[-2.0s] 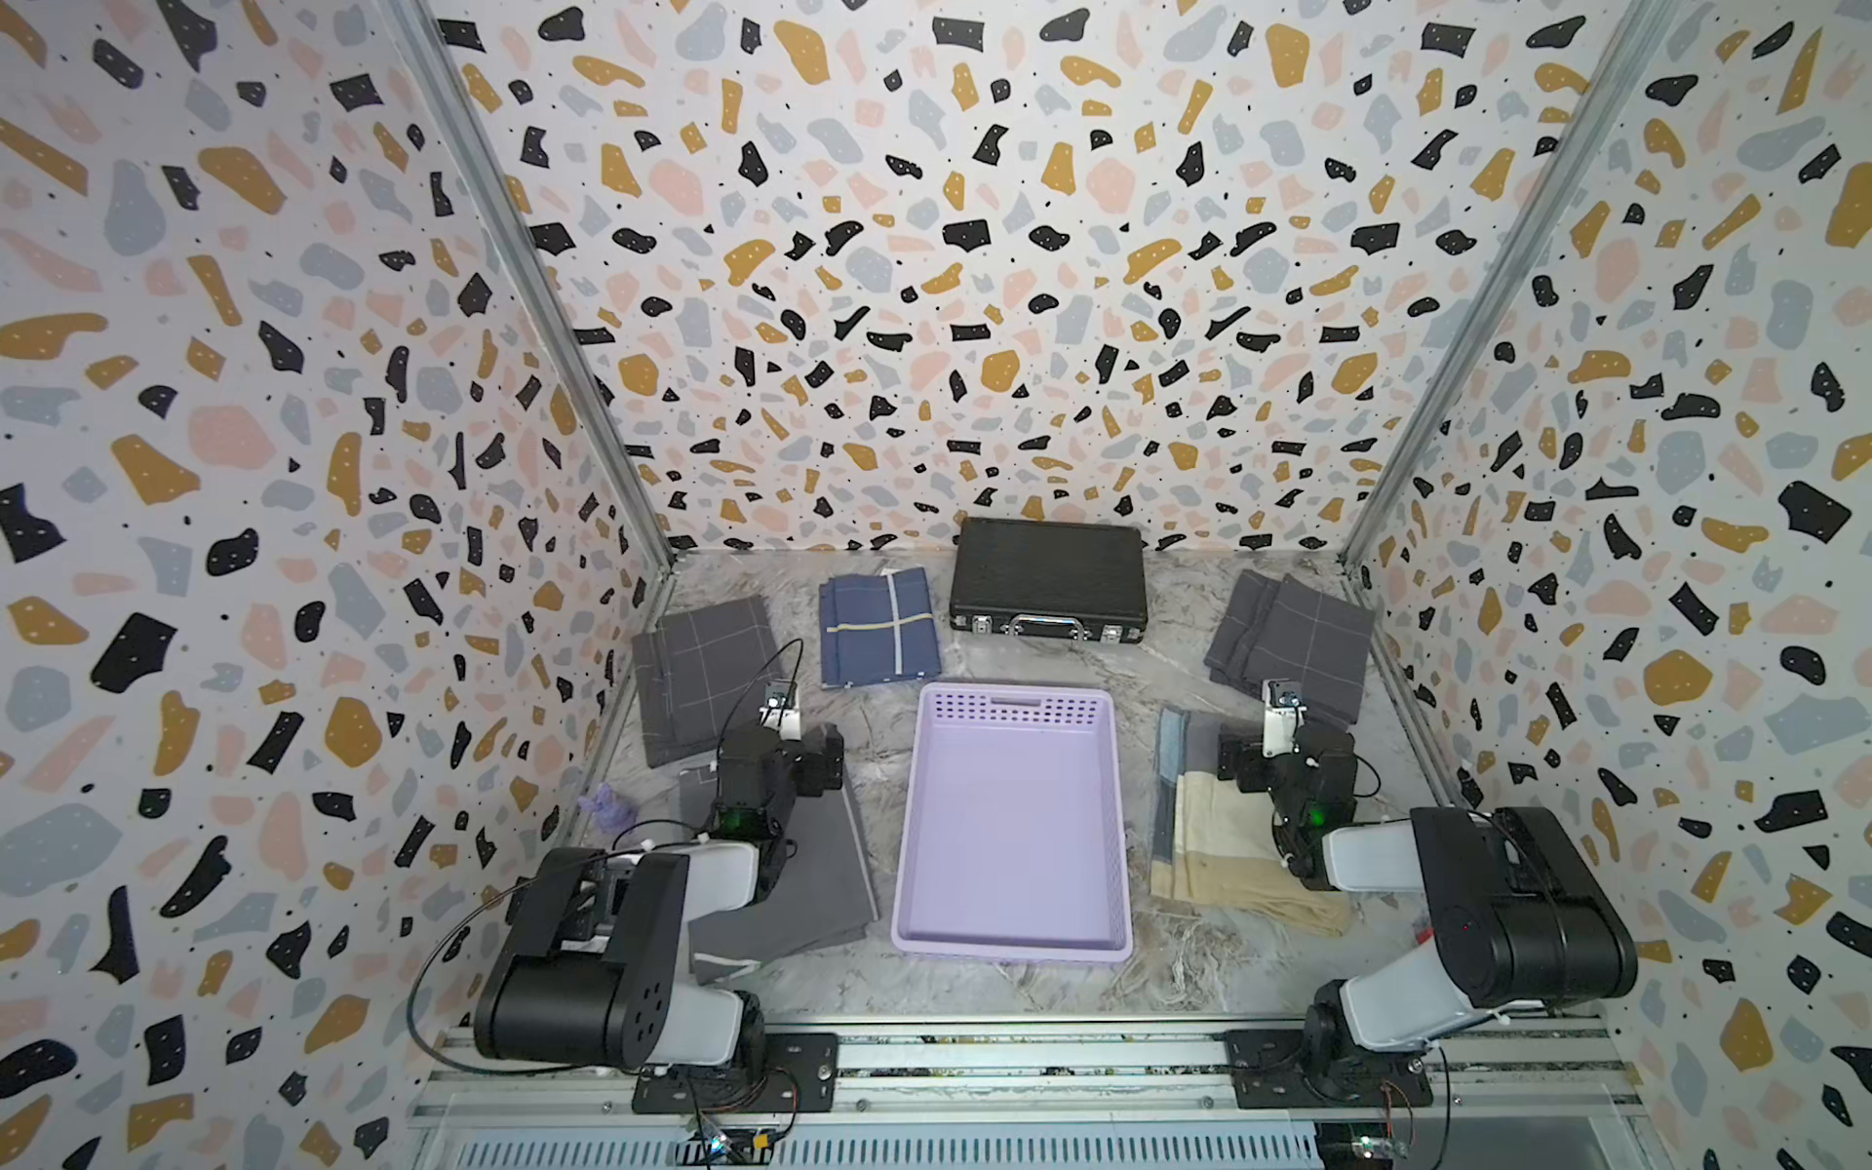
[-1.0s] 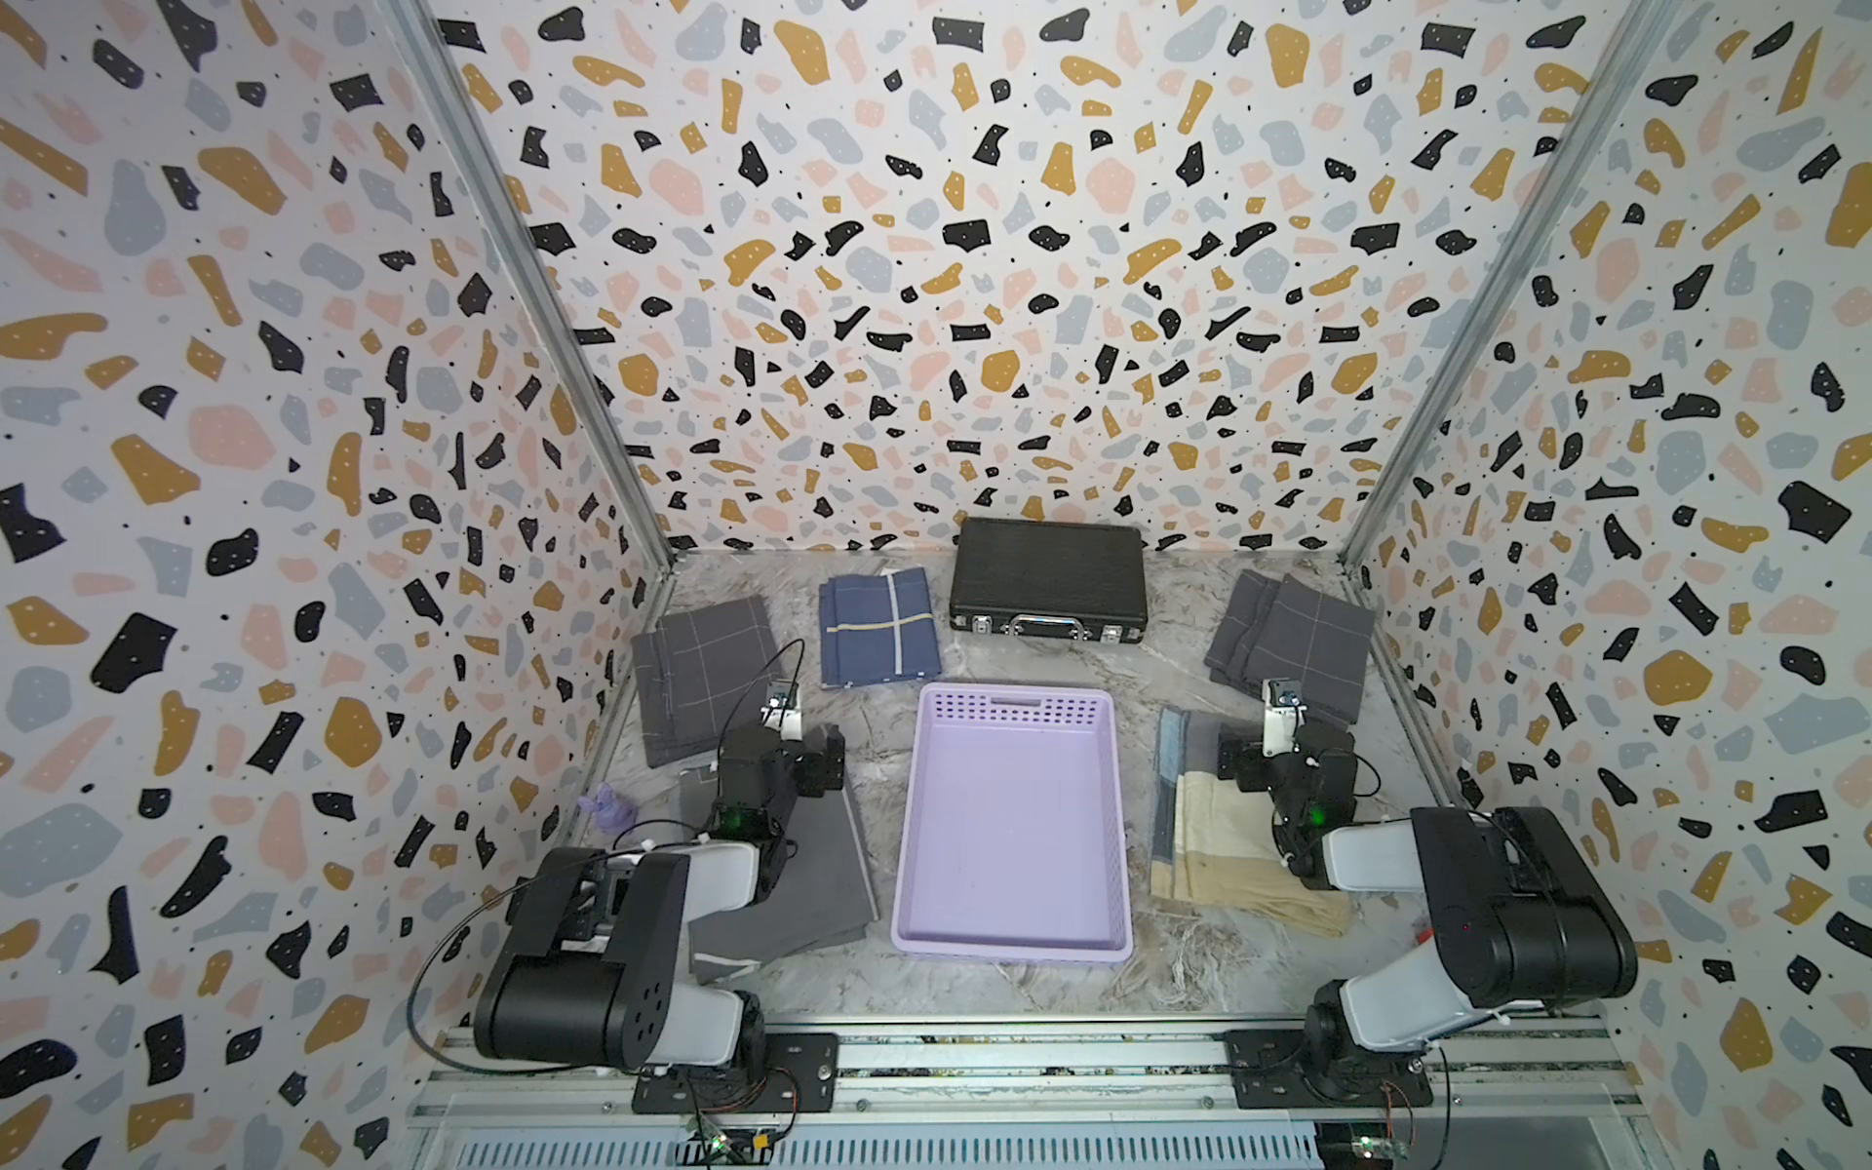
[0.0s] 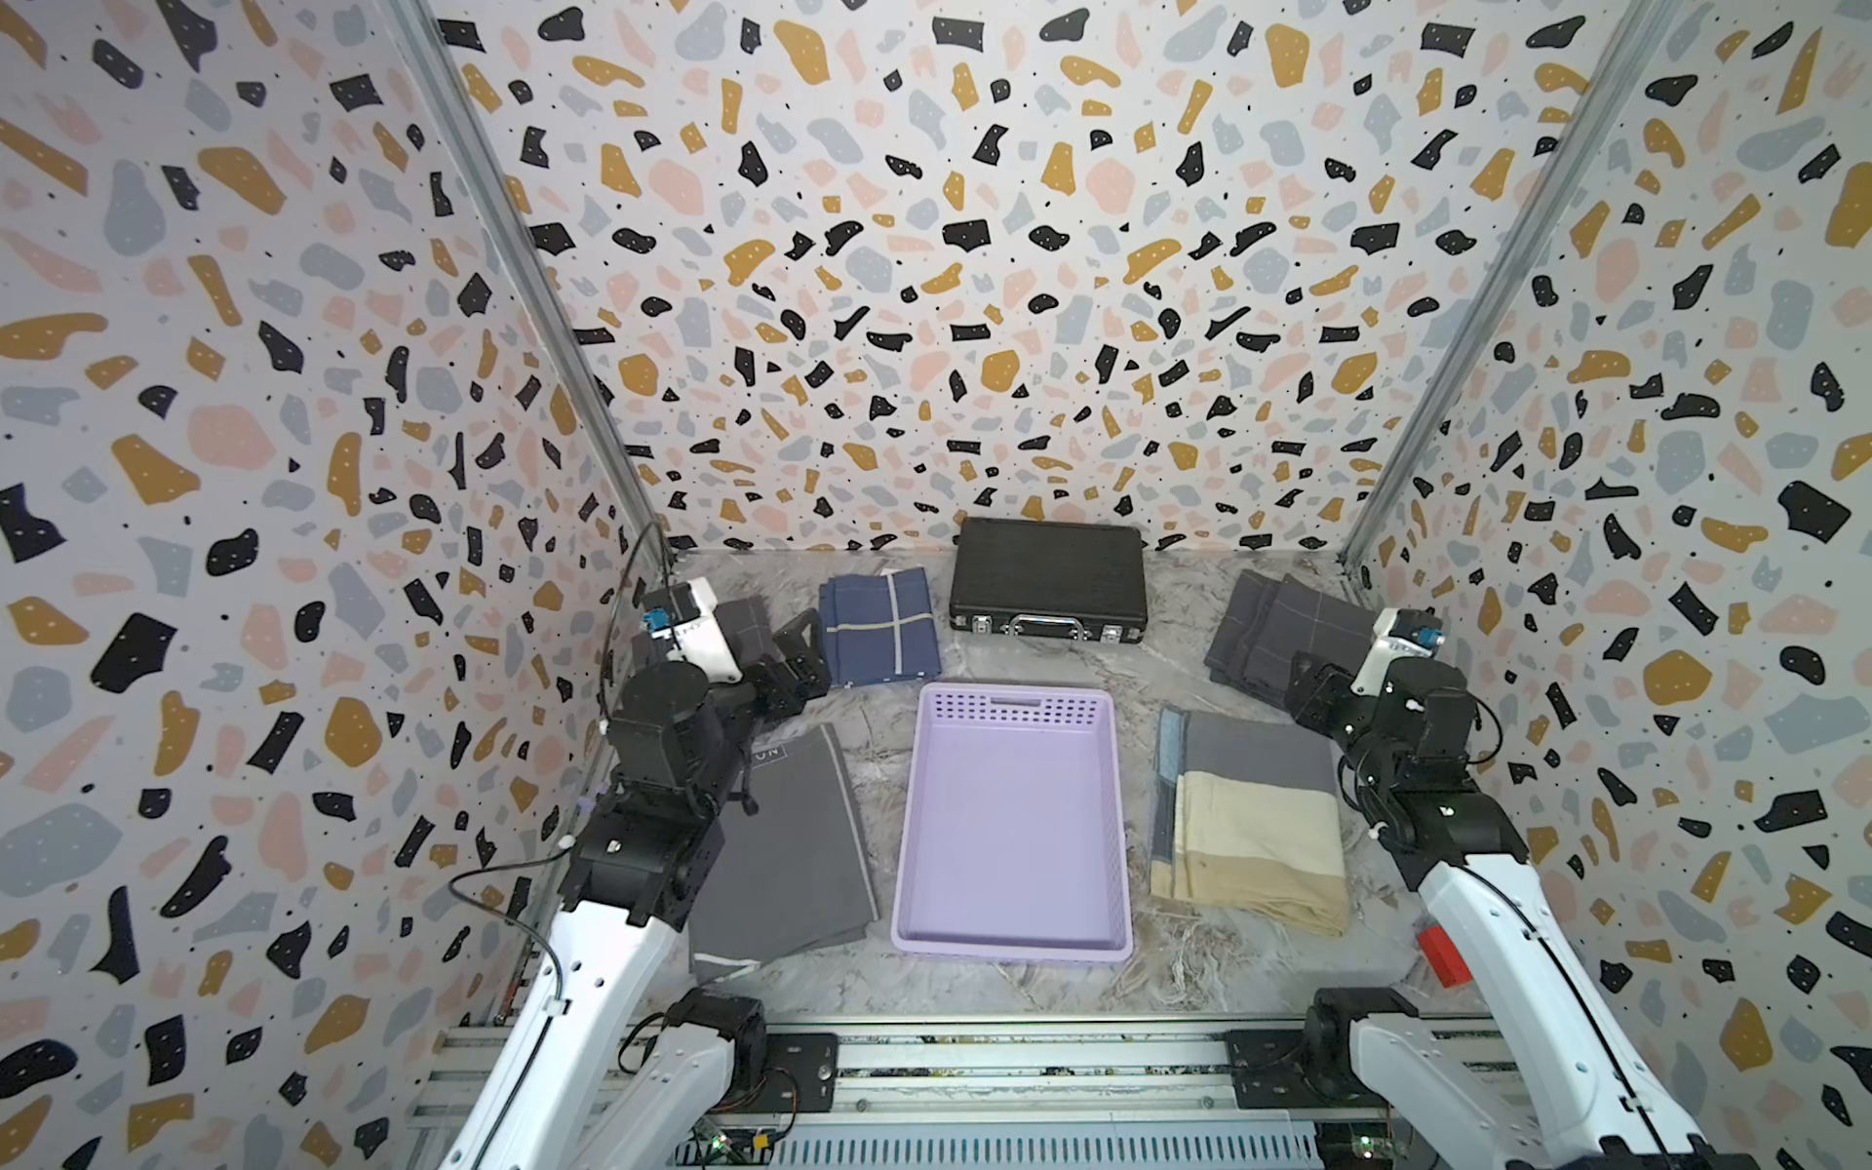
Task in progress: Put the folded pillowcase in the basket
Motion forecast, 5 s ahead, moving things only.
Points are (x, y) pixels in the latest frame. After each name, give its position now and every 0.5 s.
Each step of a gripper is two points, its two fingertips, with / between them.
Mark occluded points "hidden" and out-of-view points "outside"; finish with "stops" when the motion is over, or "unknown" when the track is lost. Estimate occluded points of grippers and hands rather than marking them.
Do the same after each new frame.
lavender plastic basket: (1012, 819) (1012, 819) (1006, 818) (968, 813) stops
cream and grey pillowcase: (1249, 819) (1249, 819) (1249, 819) (1249, 819) (1249, 819) (1249, 819) (1249, 819) (1248, 820) (1230, 817) (1201, 808) (1205, 799)
robot's left gripper: (742, 639)/(815, 616) (932, 758)/(935, 758) (957, 761)/(981, 763) (982, 737)/(1011, 739) (1098, 721)/(1173, 741) (1143, 748)/(1213, 767) (1157, 740)/(1224, 749) (1193, 750)/(1206, 751) (1170, 734)/(1172, 735) (1146, 740)/(1147, 741) (1144, 745)/(1145, 746)
robot's right gripper: (1292, 655)/(1328, 673) (1180, 787)/(1206, 796) (1116, 827)/(1141, 835) (1100, 806)/(1132, 812) (1262, 788)/(1306, 815) (1285, 827)/(1339, 867) (1278, 854)/(1331, 896) (1291, 839)/(1343, 884) (1285, 840)/(1343, 890) (1254, 839)/(1290, 873) (1271, 842)/(1272, 843)

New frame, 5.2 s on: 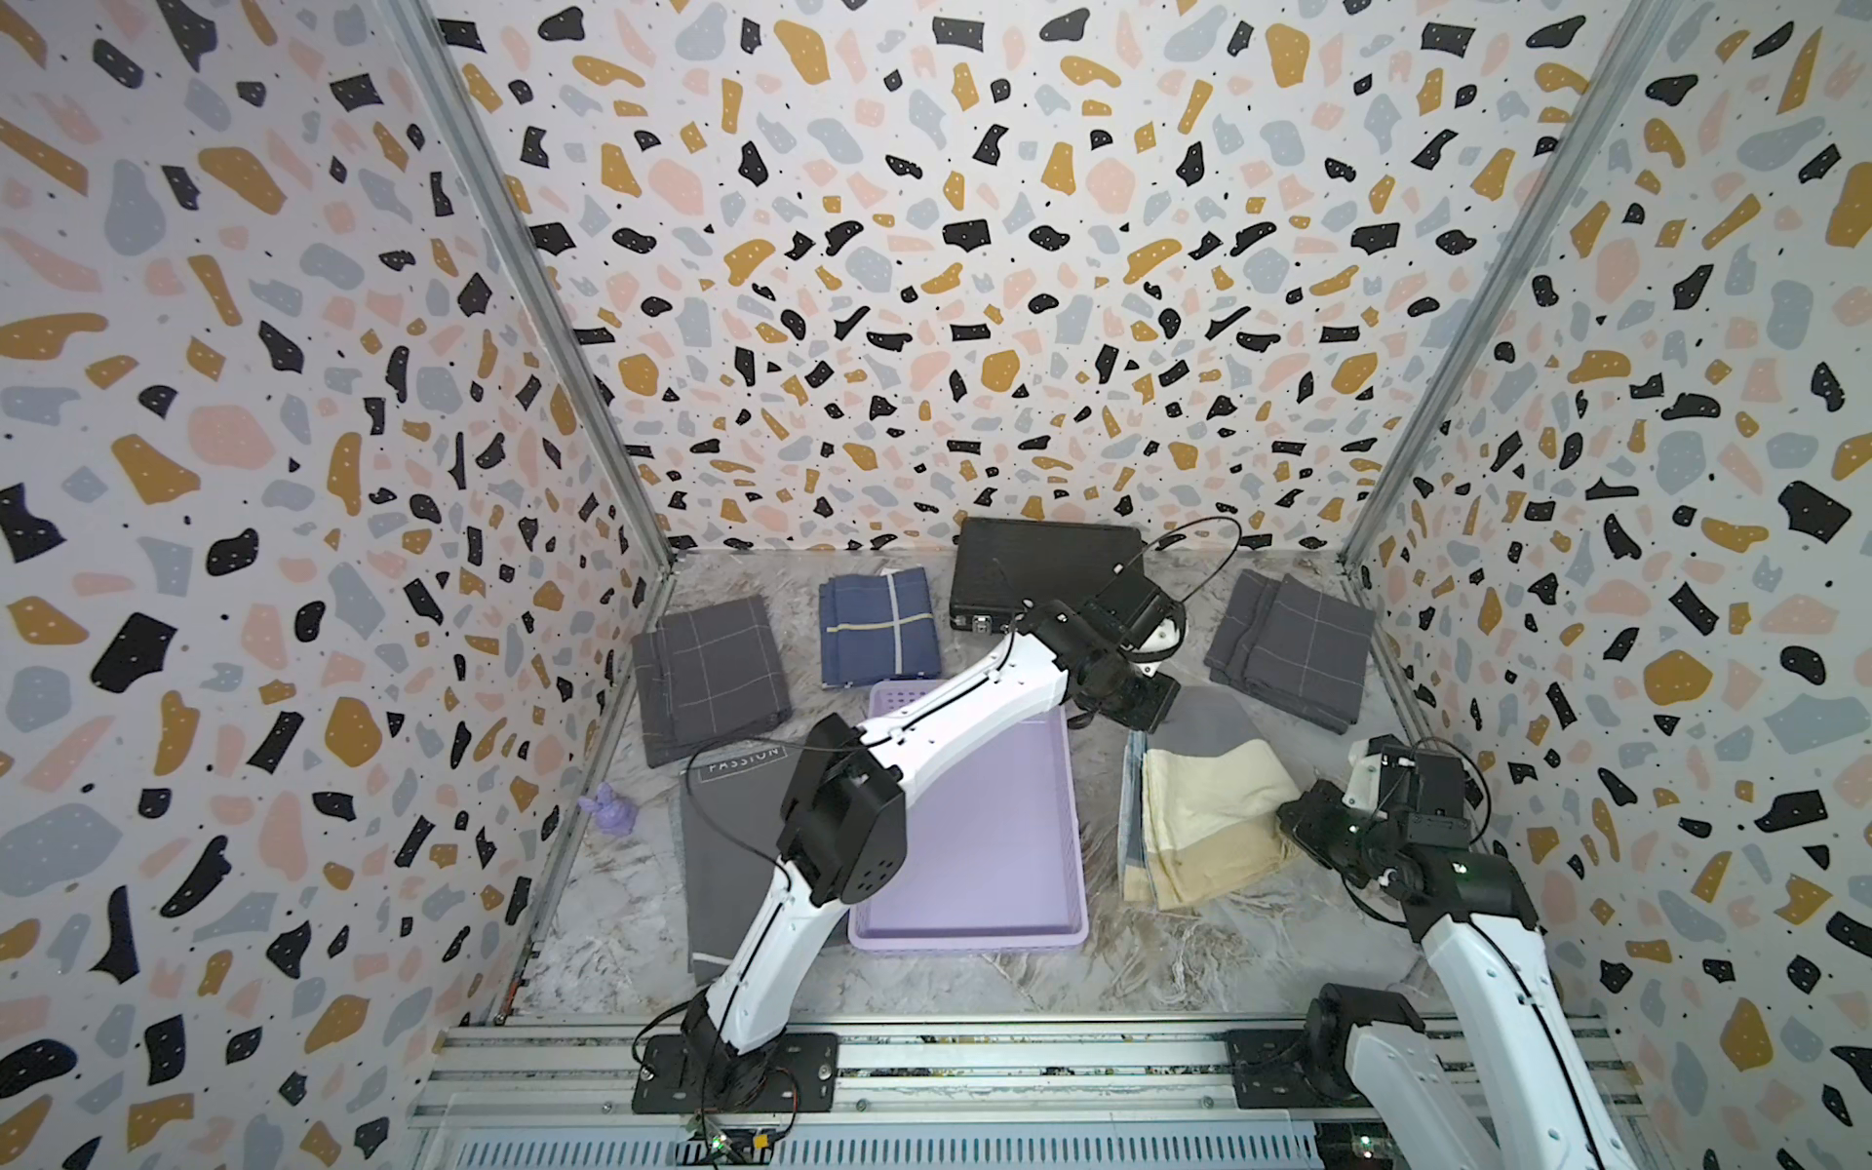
lavender plastic basket: (968, 813) (968, 813) (968, 813) (971, 813) (979, 813) (991, 813) (994, 813) (994, 813) (1015, 802) stops
cream and grey pillowcase: (1208, 796) (1097, 775) (994, 804) (975, 802) (979, 807) (982, 814) (983, 816) (983, 816) (1004, 809) stops
dark grey checked pillowcase: (1290, 646) (1290, 646) (1290, 646) (1290, 646) (1290, 646) (1290, 646) (1290, 646) (1290, 646) (1290, 646) (1287, 654) (1275, 693)
robot's left gripper: (1160, 718)/(1161, 718) (1031, 688)/(1032, 689) (928, 715)/(929, 716) (920, 713)/(921, 714) (918, 725)/(919, 726) (878, 707)/(947, 719) (831, 749)/(909, 744) (843, 790)/(915, 770) (912, 765)/(980, 757) (898, 719)/(970, 714) (905, 699)/(966, 691)
robot's right gripper: (1276, 808)/(1277, 809) (1180, 801)/(1181, 801) (1075, 842)/(1076, 842) (1049, 842)/(1049, 842) (1049, 847)/(1050, 847) (1047, 841)/(1088, 840) (1110, 758)/(1159, 754) (1155, 703)/(1202, 710) (1277, 642)/(1312, 666) (1258, 652)/(1277, 665) (1251, 698)/(1263, 707)

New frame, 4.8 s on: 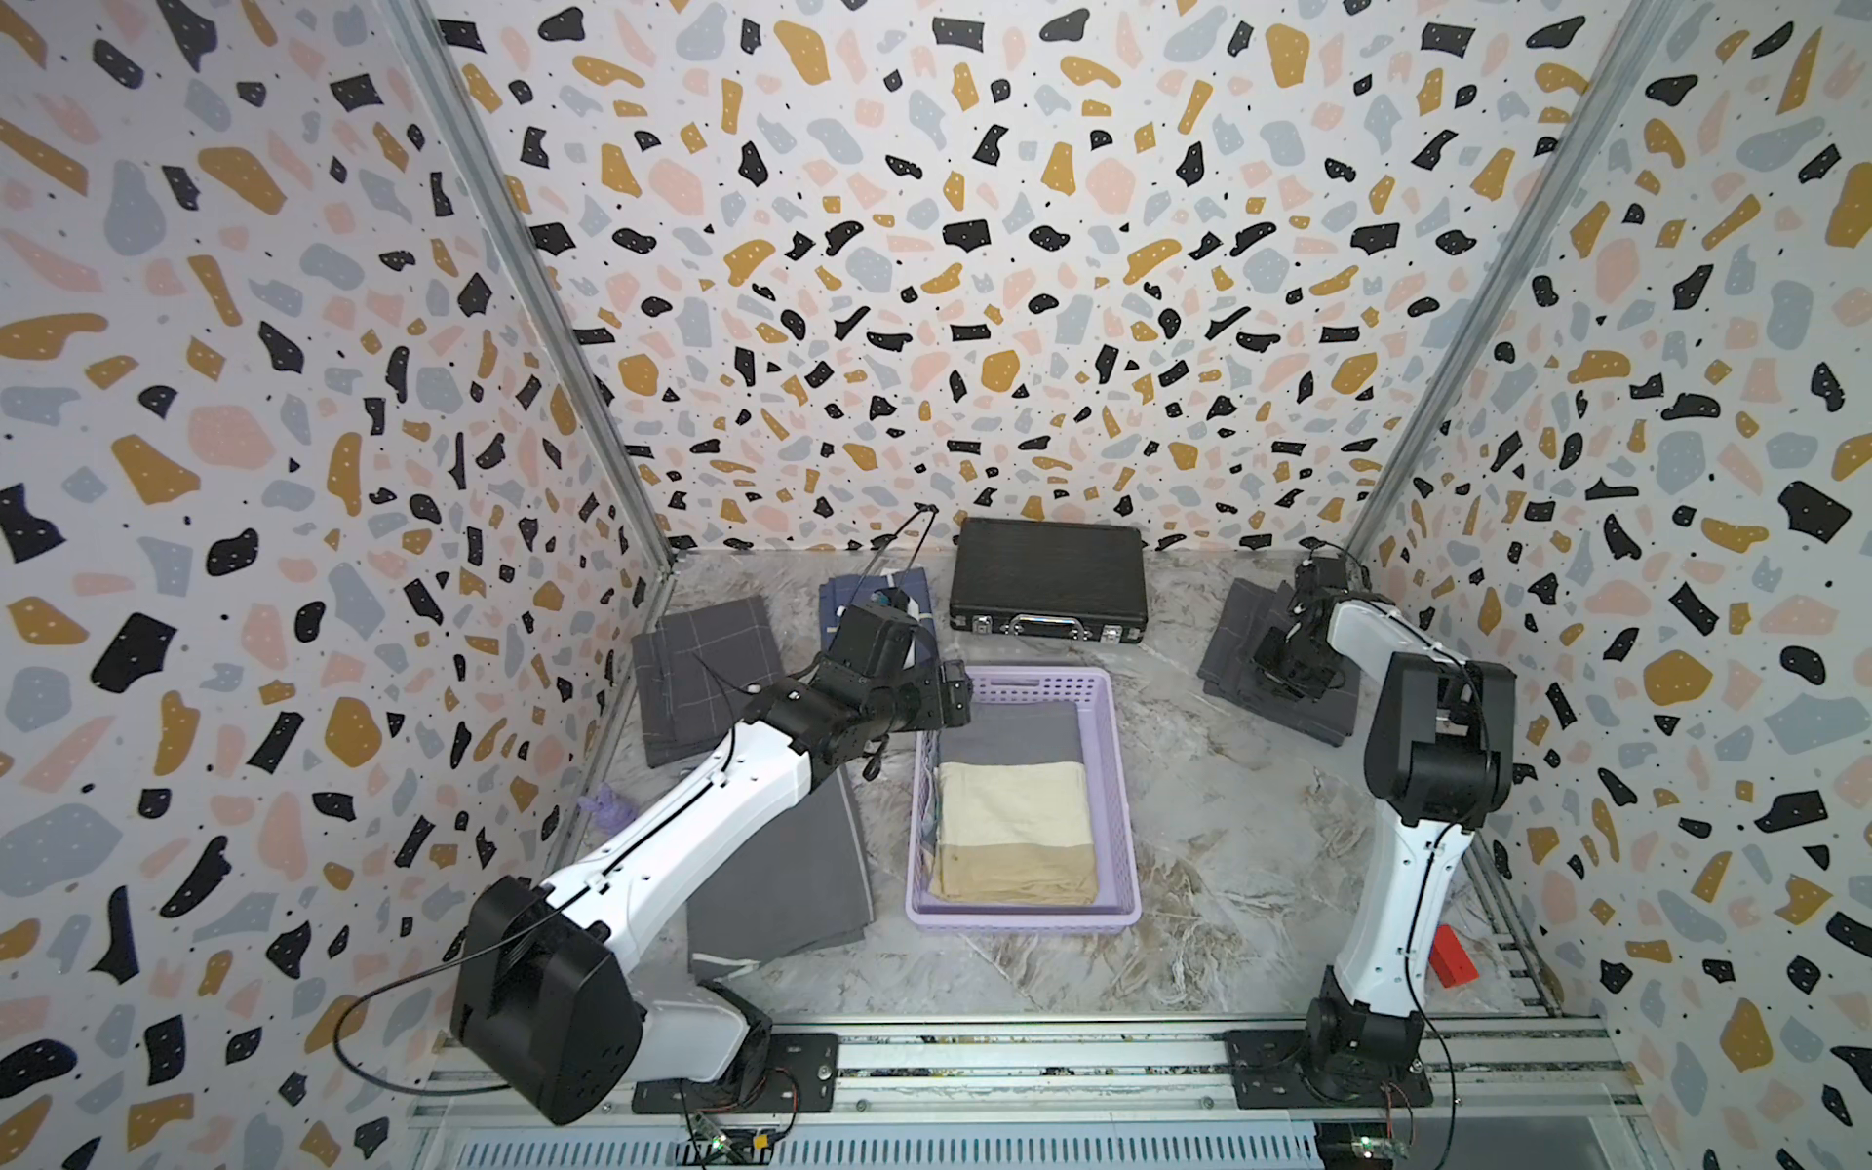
dark grey checked pillowcase: (1284, 661) (1256, 756) (1254, 817) (1255, 828) (1254, 828) (1243, 828) (1243, 829) (1237, 823) (1218, 806) stops
robot's left gripper: (900, 693)/(968, 687) (937, 701)/(991, 696) (1081, 693)/(1145, 707) (1170, 757)/(1241, 786) (1166, 751)/(1235, 776) (1157, 739)/(1225, 756) (1188, 742)/(1240, 752) (1207, 754)/(1209, 755) (1183, 728)/(1184, 729) stops
robot's right gripper: (1254, 675)/(1266, 684) (1233, 777)/(1244, 786) (1246, 822)/(1276, 843) (1297, 800)/(1354, 841) (1303, 847)/(1358, 891) (1269, 865)/(1312, 904) (1273, 863)/(1319, 904) (1284, 855)/(1334, 898) (1285, 845)/(1340, 890) (1261, 853)/(1281, 872) (1267, 826)/(1269, 828)

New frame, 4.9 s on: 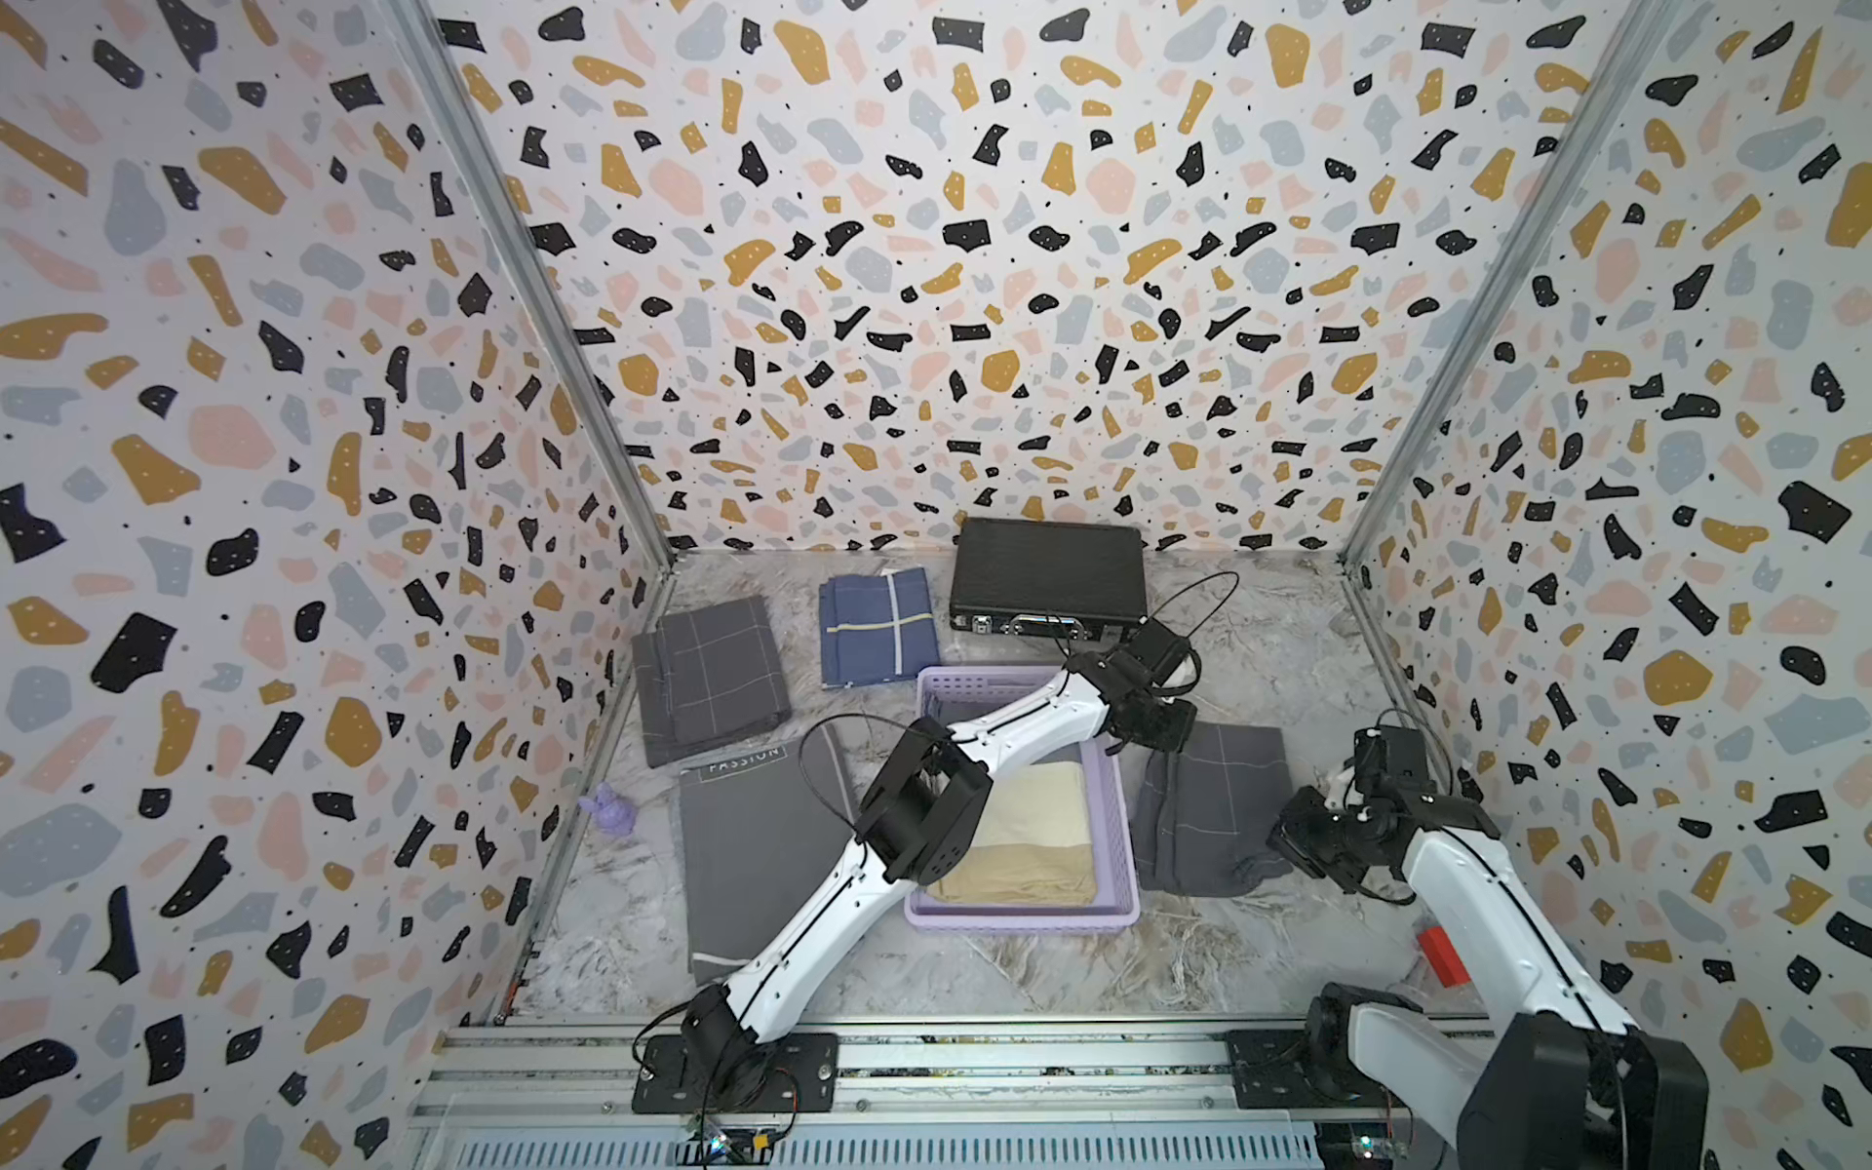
lavender plastic basket: (1021, 799) (1009, 801) (1009, 801) (1009, 801) (1009, 801) (1011, 801) (1014, 801) (1075, 801) (1138, 791) (1152, 784) (1152, 784)
cream and grey pillowcase: (1009, 807) (1000, 810) (1000, 810) (1000, 810) (1000, 810) (1002, 810) (1006, 810) (1062, 813) (1124, 803) (1138, 796) (1138, 796)
dark grey checked pillowcase: (1211, 810) (1208, 749) (1125, 763) (1030, 763) (1010, 784) (1008, 790) (1011, 790) (1065, 790) (1131, 779) (1150, 769) (1150, 769)
plain grey pillowcase: (775, 854) (775, 854) (775, 854) (775, 854) (775, 854) (775, 854) (775, 854) (775, 854) (775, 854) (791, 851) (857, 837)
robot's left gripper: (1186, 741)/(1187, 741) (1214, 686)/(1216, 686) (1049, 678)/(1050, 678) (980, 691)/(981, 691) (960, 720)/(962, 720) (916, 685)/(980, 694) (791, 739)/(863, 728) (787, 804)/(853, 773) (811, 831)/(871, 797) (840, 849)/(899, 818) (913, 830)/(969, 803)
robot's right gripper: (1266, 838)/(1268, 840) (1250, 755)/(1251, 757) (1141, 782)/(1144, 784) (1085, 798)/(1088, 799) (1061, 821)/(1067, 823) (1076, 817)/(1113, 827) (1095, 821)/(1121, 821) (1200, 825)/(1213, 827) (1237, 830)/(1243, 832) (1244, 807)/(1283, 824) (1216, 779)/(1253, 792)

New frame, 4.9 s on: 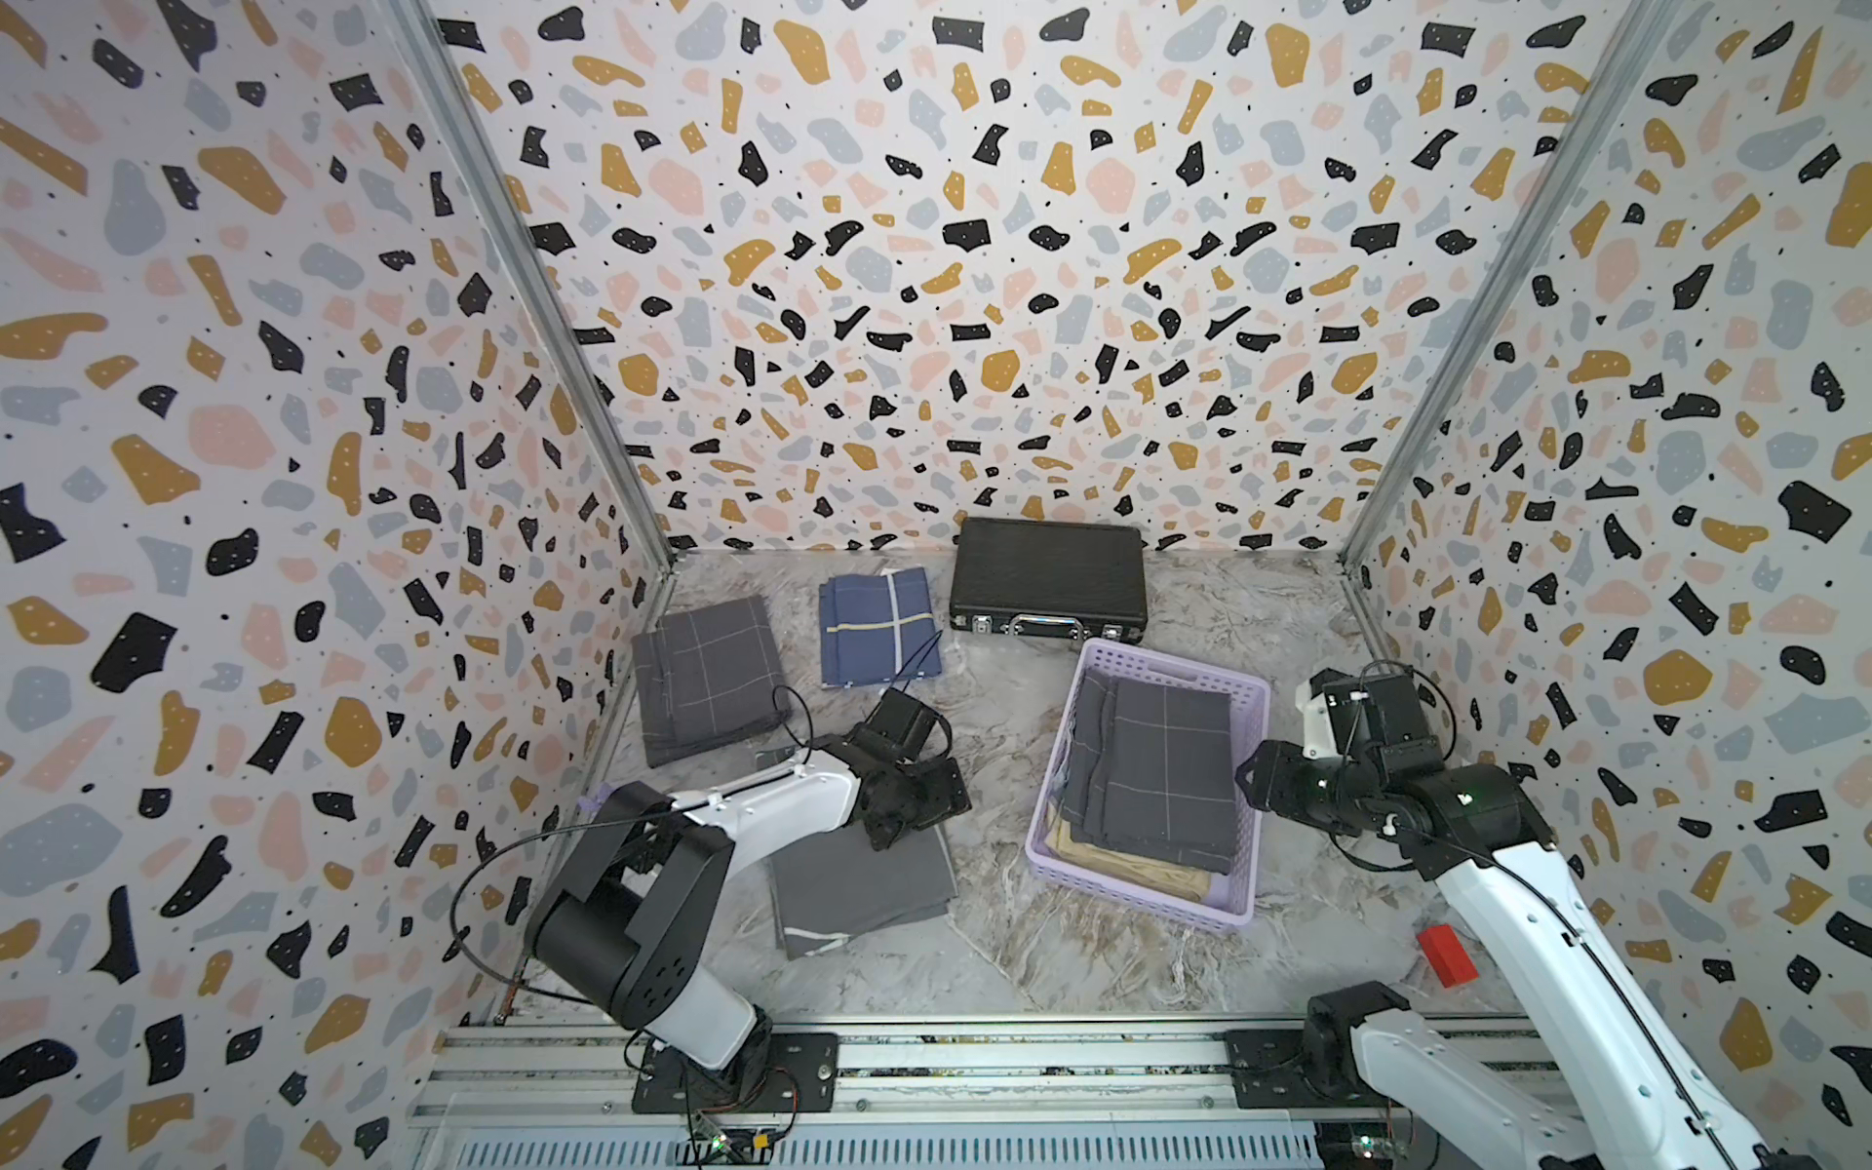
plain grey pillowcase: (857, 837) (857, 837) (857, 837) (857, 837) (857, 837) (845, 839) (848, 836) (890, 811) (983, 758) (1104, 753) (1147, 766)
robot's left gripper: (909, 829)/(965, 802) (811, 762)/(879, 725) (754, 825)/(818, 780) (752, 806)/(814, 765) (756, 792)/(812, 757) (779, 783)/(789, 777) (793, 777)/(796, 775) (819, 749)/(822, 748) (945, 681)/(948, 681) (1112, 662)/(1115, 662) (1131, 683)/(1134, 683)
robot's right gripper: (1231, 773)/(1269, 789) (1059, 829)/(1100, 821) (941, 886)/(993, 870) (921, 894)/(970, 880) (897, 890)/(942, 878) (894, 900)/(924, 890) (911, 894)/(911, 894) (922, 850)/(923, 849) (1048, 793)/(1048, 793) (1165, 790)/(1165, 790) (1203, 814)/(1204, 814)

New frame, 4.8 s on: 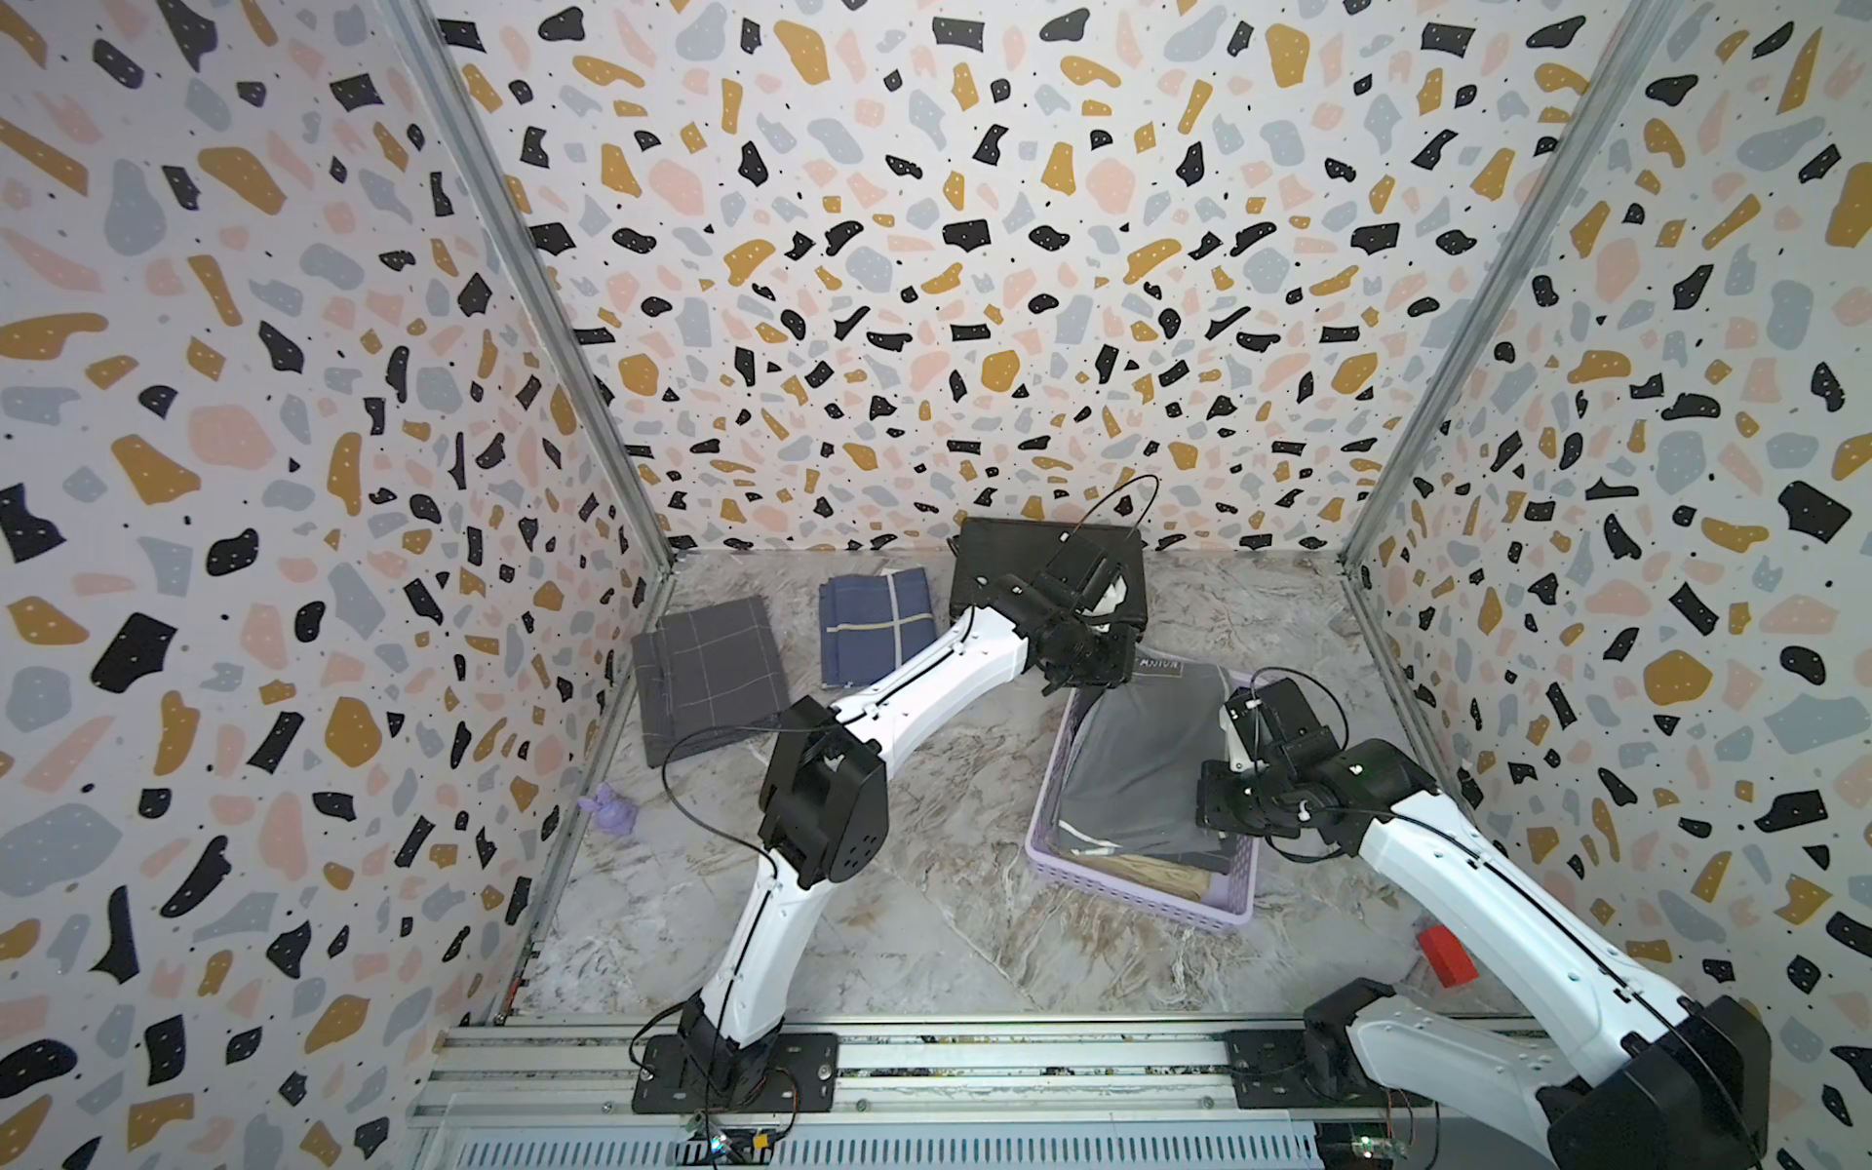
blue striped pillowcase: (878, 626) (878, 626) (878, 626) (878, 626) (878, 626) (876, 707) (882, 782) stops
robot's left gripper: (1127, 678)/(1130, 678) (1129, 690)/(1139, 690) (1065, 624)/(1137, 629) (901, 638)/(956, 626) (898, 630)/(904, 629) (877, 729)/(880, 729) (881, 841)/(892, 837) (768, 770)/(804, 744) (791, 780)/(833, 750) (792, 775)/(826, 754) (807, 767)/(825, 756)
robot's right gripper: (1201, 804)/(1202, 804) (1198, 841)/(1214, 845) (1223, 801)/(1240, 805) (1176, 812)/(1176, 812) (1179, 799)/(1179, 799) (1174, 760)/(1174, 760) (1115, 761)/(1115, 761) (951, 799)/(989, 788) (936, 814)/(985, 799) (936, 825)/(980, 812) (932, 834)/(960, 828)

